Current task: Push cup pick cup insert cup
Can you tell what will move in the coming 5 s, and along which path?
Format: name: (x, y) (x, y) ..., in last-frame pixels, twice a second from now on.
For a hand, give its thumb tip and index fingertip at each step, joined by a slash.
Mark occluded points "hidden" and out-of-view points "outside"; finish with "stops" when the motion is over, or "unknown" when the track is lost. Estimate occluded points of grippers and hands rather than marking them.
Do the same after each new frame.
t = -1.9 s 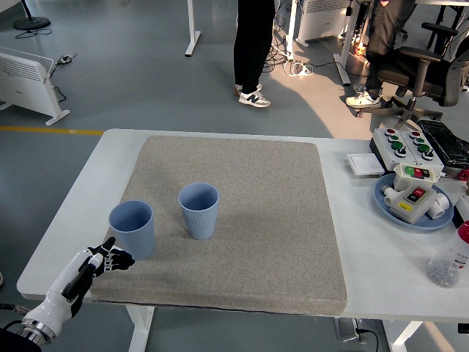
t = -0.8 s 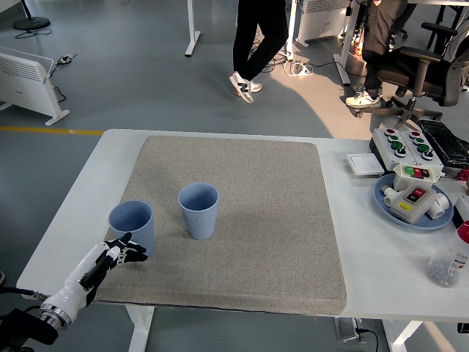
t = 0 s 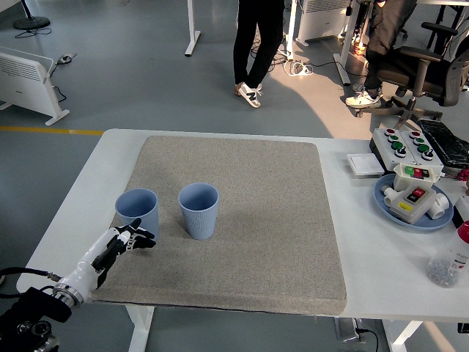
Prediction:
blue ribbed plastic cup: (138, 216) (142, 206) (145, 198) (147, 190) (148, 186) (148, 182) stops
white and black robot hand: (139, 220)/(153, 236) (144, 210)/(158, 225) (150, 201)/(161, 217) (151, 193)/(162, 209) (149, 186)/(160, 202) (147, 180)/(158, 196) (140, 176)/(151, 192) (143, 154)/(147, 161) (173, 160)/(175, 141) (209, 210)/(224, 166) (207, 224)/(228, 186)

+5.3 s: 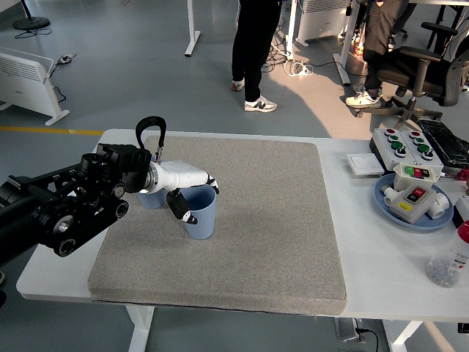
blue ribbed plastic cup: (198, 210) (199, 204) (191, 166) (168, 127) (147, 140) (146, 150) (144, 154) (147, 171) (147, 175) stops
white and black robot hand: (196, 222)/(218, 192) (198, 216)/(218, 185) (190, 179)/(211, 147) (167, 140)/(187, 107) (148, 150)/(164, 120) (147, 160)/(164, 130) (146, 164)/(162, 134) (152, 164)/(161, 123) (164, 131)/(156, 88) (116, 87)/(125, 73) (68, 98)/(95, 102)

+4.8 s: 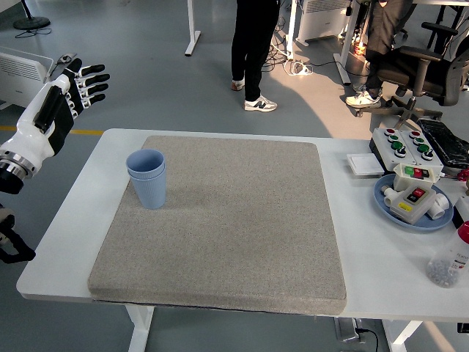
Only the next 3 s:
white and black robot hand: (78, 61)/(103, 67) (54, 153)/(84, 153) (40, 189)/(71, 188) (43, 191)/(74, 190) (45, 192)/(75, 191) stops

